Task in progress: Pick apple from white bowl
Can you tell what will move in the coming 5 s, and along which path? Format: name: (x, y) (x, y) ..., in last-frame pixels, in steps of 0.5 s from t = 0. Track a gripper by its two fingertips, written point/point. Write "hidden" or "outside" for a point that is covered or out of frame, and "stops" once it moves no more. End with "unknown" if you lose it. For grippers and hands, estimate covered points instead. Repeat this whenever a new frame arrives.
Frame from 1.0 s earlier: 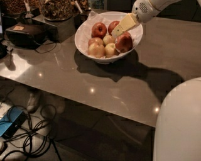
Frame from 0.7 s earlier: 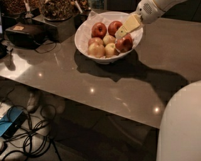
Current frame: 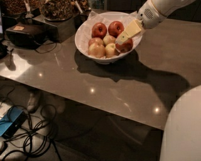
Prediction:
dark red apple: (124, 44) (124, 44) (125, 44) (125, 44) (125, 44) (125, 44) (125, 41) (123, 37) (122, 32) (121, 28) (116, 22)
robot gripper: (118, 43)/(127, 40) (117, 44)/(126, 42) (116, 46)/(127, 42) (117, 47)/(128, 43) (118, 47)/(128, 44) (118, 47)/(128, 44) (117, 44)/(127, 40) (116, 40)/(126, 36) (114, 35)/(125, 32) (113, 30)/(125, 28) (109, 24)/(120, 22)

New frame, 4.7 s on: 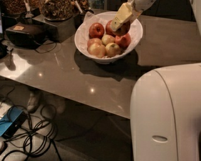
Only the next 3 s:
dark red apple: (121, 27) (113, 20) (110, 18) (106, 18) (106, 16) (107, 14) (106, 17)
robot gripper: (113, 29)/(124, 26) (106, 22)/(117, 20) (103, 19)/(114, 17) (99, 19)/(111, 17) (98, 16)/(110, 15) (98, 14)/(111, 14) (98, 16)/(110, 17)

